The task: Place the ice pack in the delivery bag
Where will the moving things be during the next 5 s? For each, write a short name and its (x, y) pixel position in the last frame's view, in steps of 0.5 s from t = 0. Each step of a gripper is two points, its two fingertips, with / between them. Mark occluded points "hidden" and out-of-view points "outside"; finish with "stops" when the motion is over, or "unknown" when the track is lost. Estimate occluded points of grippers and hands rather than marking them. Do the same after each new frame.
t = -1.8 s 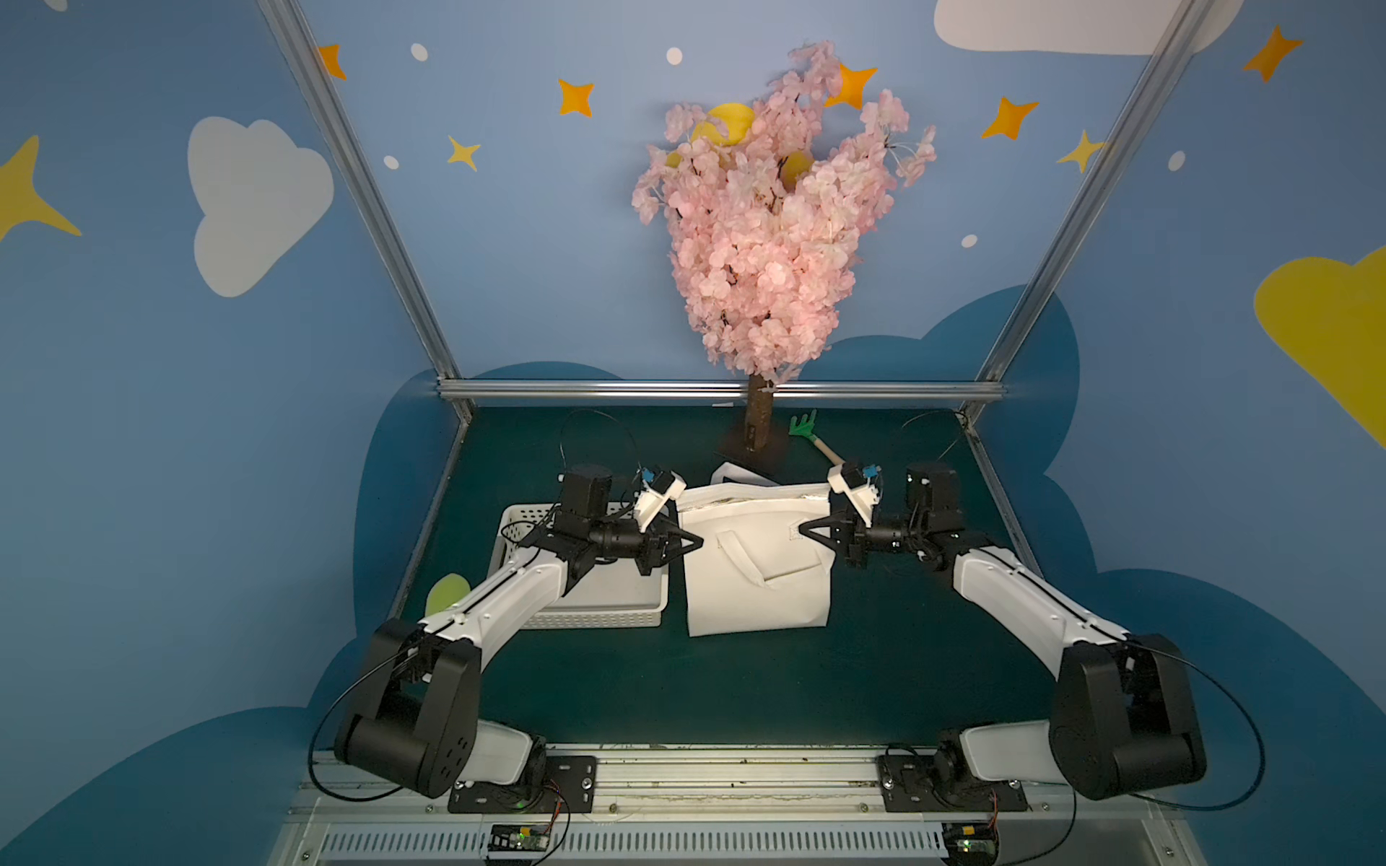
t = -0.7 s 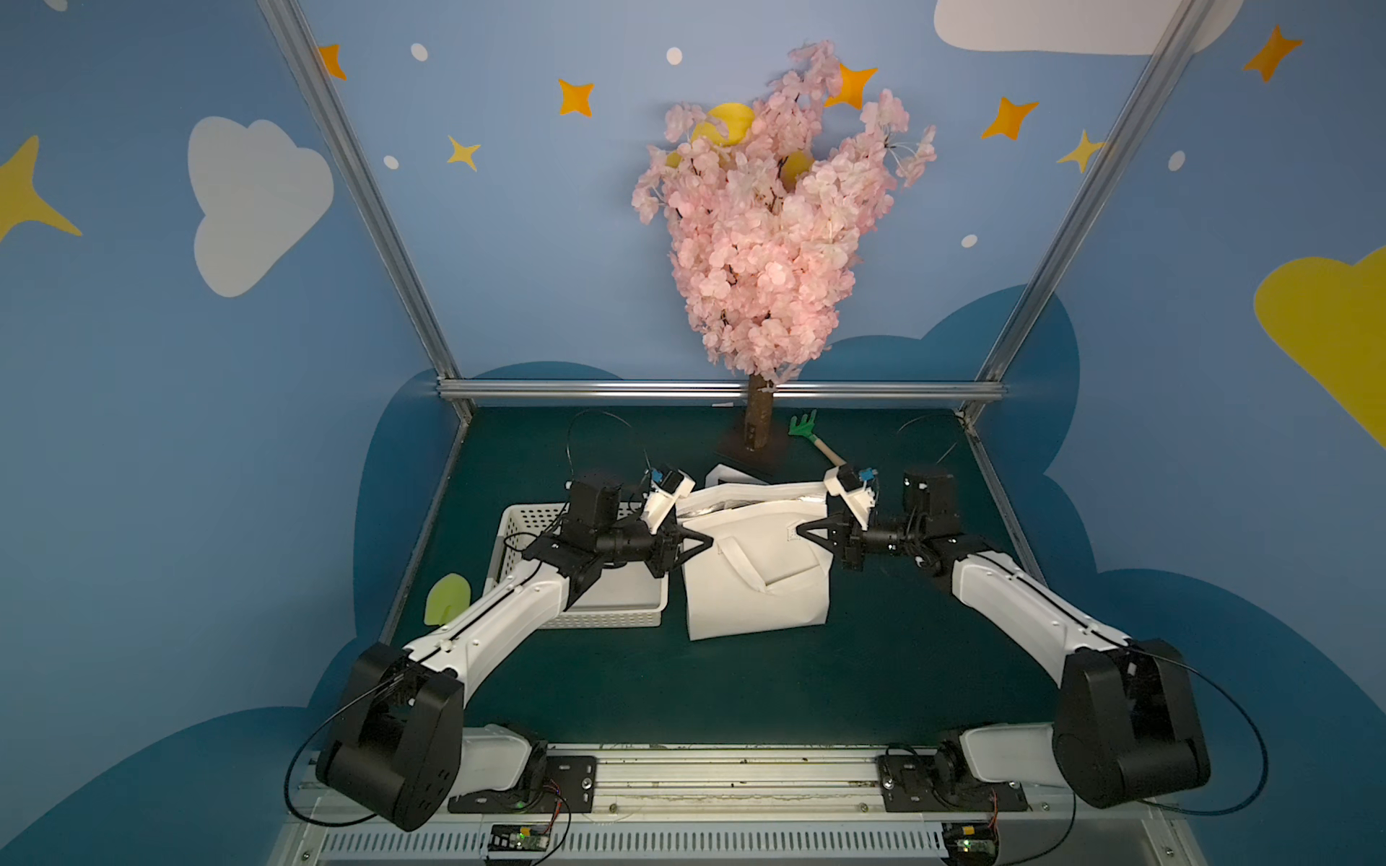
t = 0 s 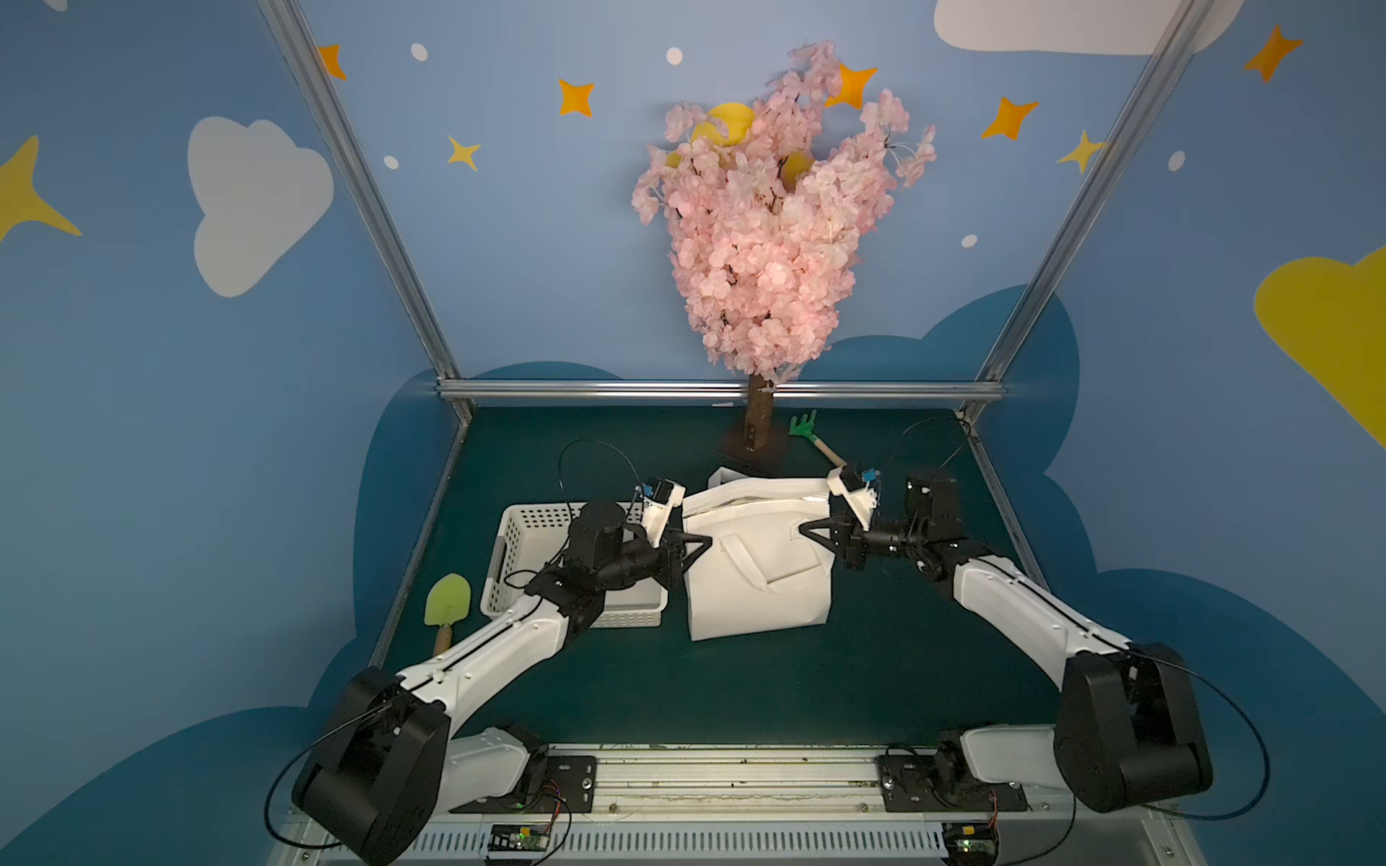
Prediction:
robot's right gripper: (800, 528)/(800, 528) (800, 528)/(800, 528) (815, 521)/(827, 505) (841, 462)/(861, 450) (771, 494)/(783, 483) (770, 524)/(782, 505) (775, 468)/(788, 438) (755, 500)/(761, 470) (756, 526)/(761, 498) (762, 483)/(770, 456) (753, 510)/(759, 485)

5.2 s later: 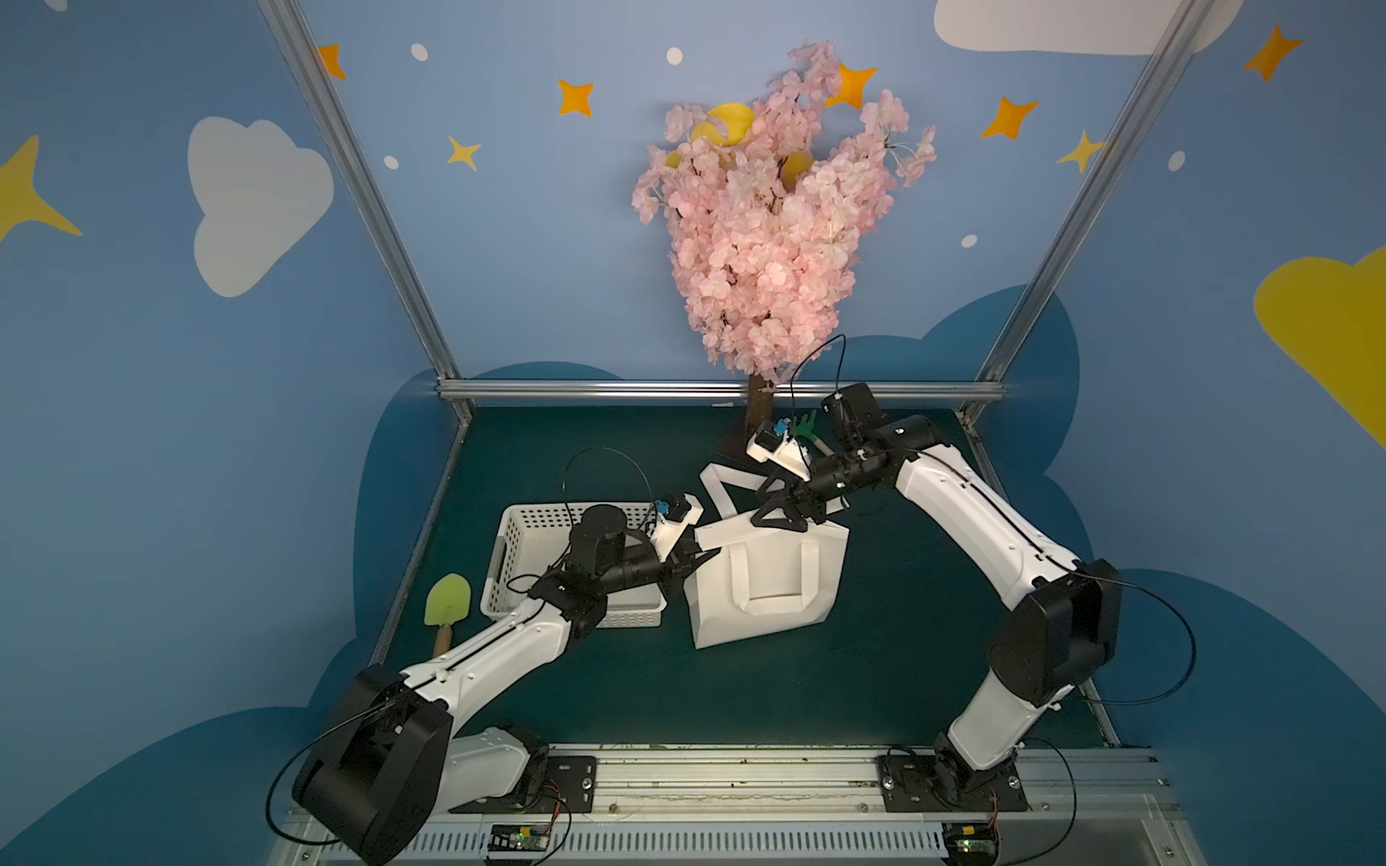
robot's left gripper: (719, 547)/(719, 548) (719, 548)/(719, 548) (720, 549)/(720, 549) (720, 548)/(720, 548) (720, 548)/(720, 548) (720, 548)/(720, 548) (720, 549)/(720, 549) (720, 549)/(720, 550) (717, 548)/(719, 551) (686, 551)/(702, 568) (694, 539)/(716, 557)
robot's right gripper: (753, 523)/(757, 498) (761, 530)/(766, 507) (764, 516)/(771, 489) (775, 519)/(783, 495) (770, 529)/(776, 503) (756, 531)/(760, 510) (748, 534)/(750, 522) (747, 532)/(748, 527) stops

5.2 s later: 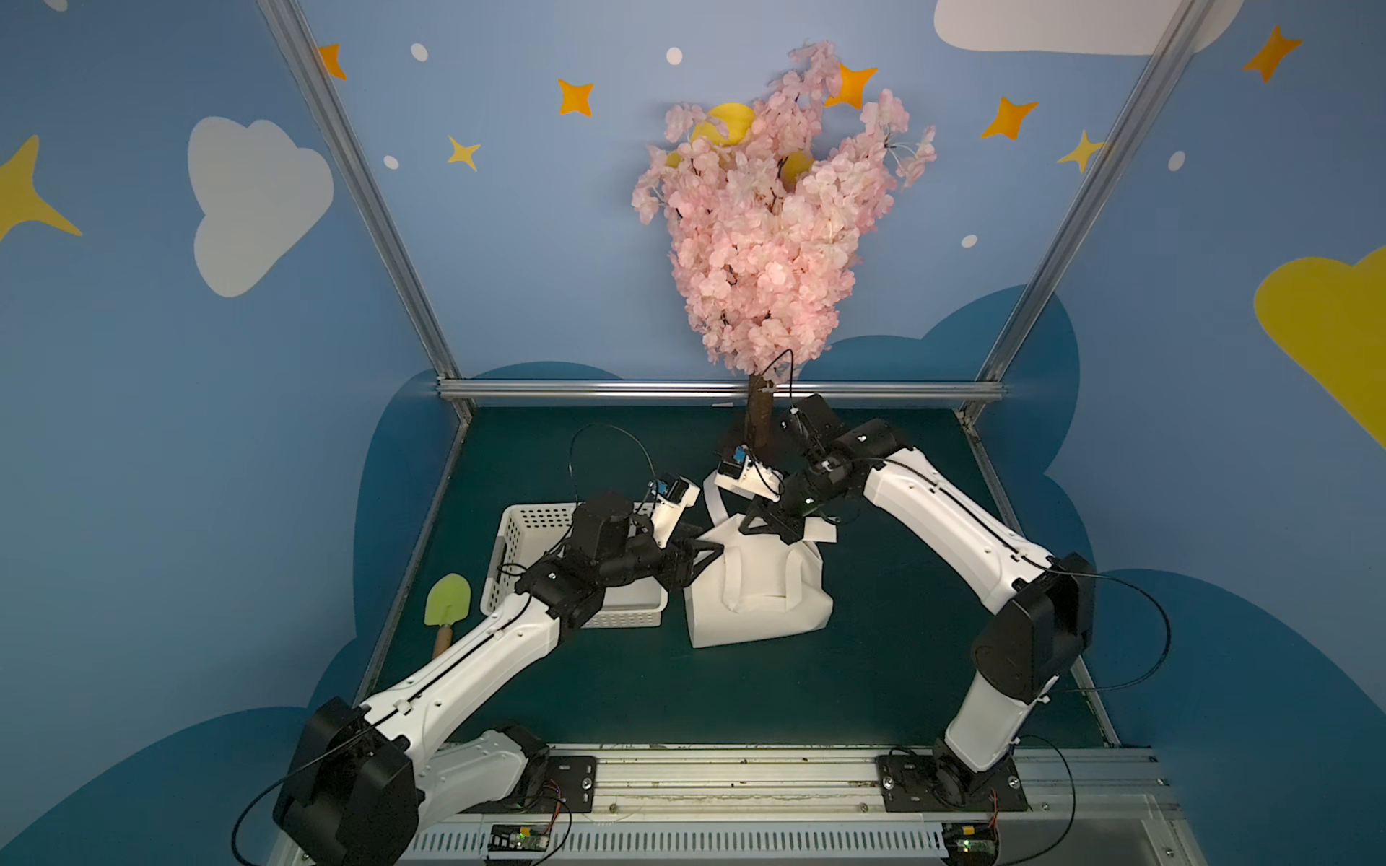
robot's left gripper: (703, 531)/(721, 546) (711, 534)/(711, 534) (707, 531)/(708, 531) (706, 538)/(706, 538) (707, 542)/(707, 542) (705, 542)/(705, 542) (685, 527)/(705, 549) (700, 474)/(722, 496) (725, 472)/(742, 485) (745, 513)/(756, 525) (736, 489)/(751, 503)
robot's right gripper: (741, 532)/(741, 531) (739, 538)/(742, 523) (794, 548)/(818, 508) (808, 534)/(838, 506) (802, 528)/(816, 501) (799, 529)/(802, 520) stops

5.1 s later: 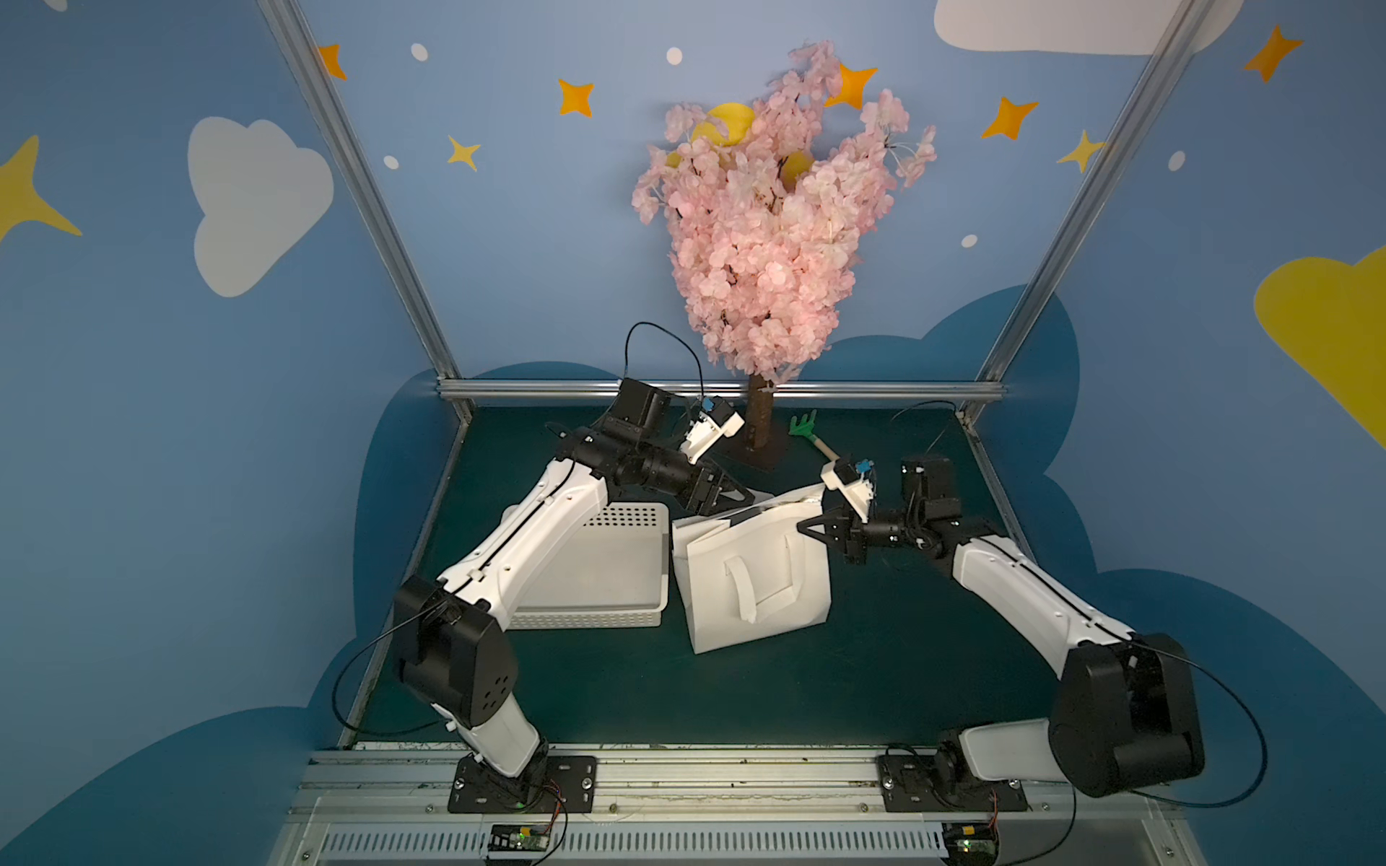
robot's left gripper: (735, 483)/(750, 497) (694, 454)/(713, 466) (671, 478)/(691, 495) (687, 504)/(705, 530) (676, 486)/(698, 519) (674, 473)/(686, 489) (682, 473)/(688, 481) (689, 479)/(689, 479) (692, 480)/(692, 481) (703, 487)/(703, 487) (706, 485)/(706, 485)
robot's right gripper: (799, 527)/(799, 527) (798, 523)/(806, 507) (804, 507)/(816, 494) (802, 506)/(815, 494) (802, 506)/(815, 494) (800, 508)/(814, 495) (800, 508)/(813, 496) (799, 509)/(811, 497) (801, 494)/(809, 487) (809, 485)/(827, 471) (793, 506)/(817, 481)

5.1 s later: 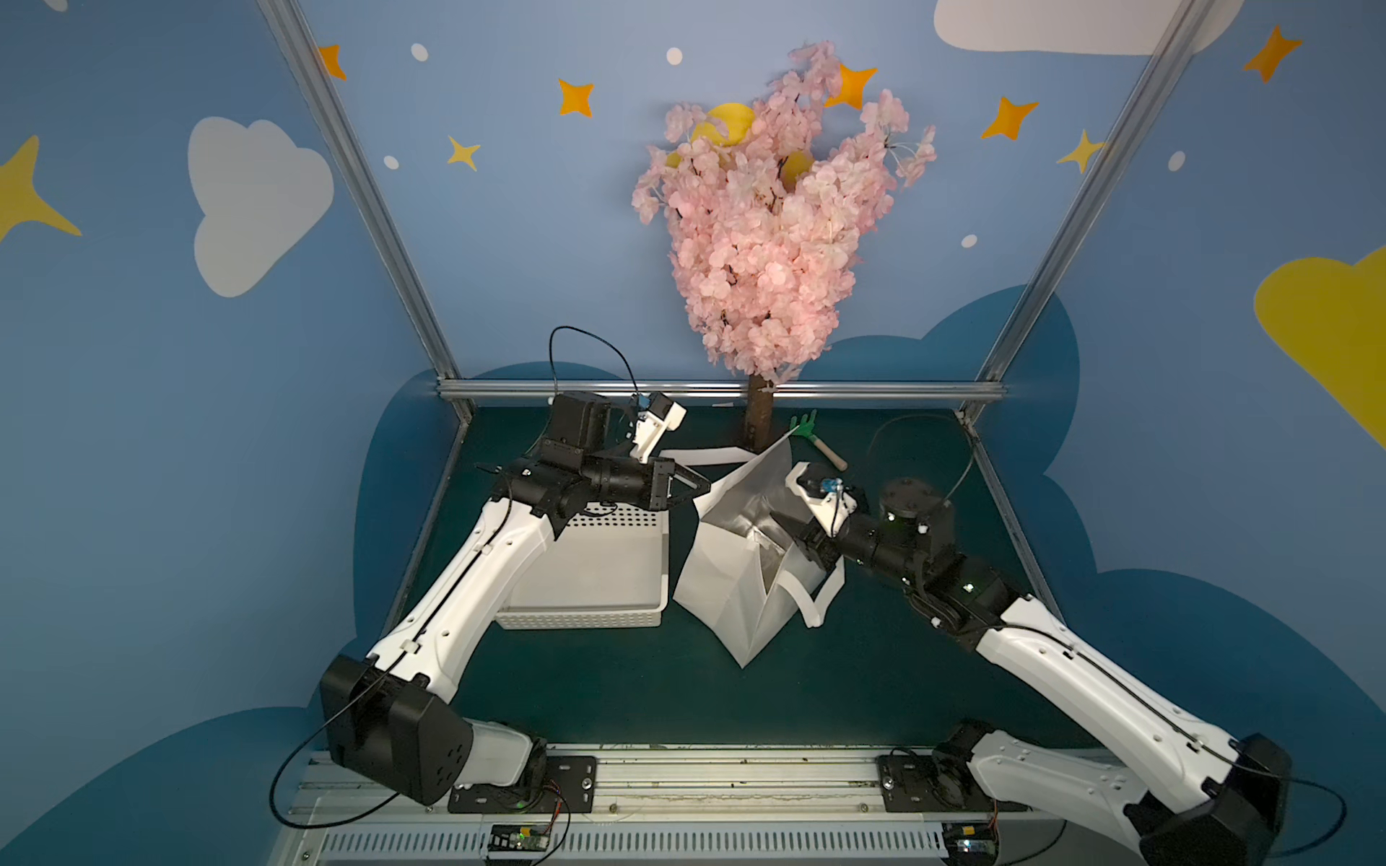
robot's right gripper: (771, 514)/(791, 487) (720, 520)/(734, 492) (716, 522)/(725, 501) (717, 514)/(720, 506) (719, 504)/(719, 504) (722, 520)/(731, 499) stops

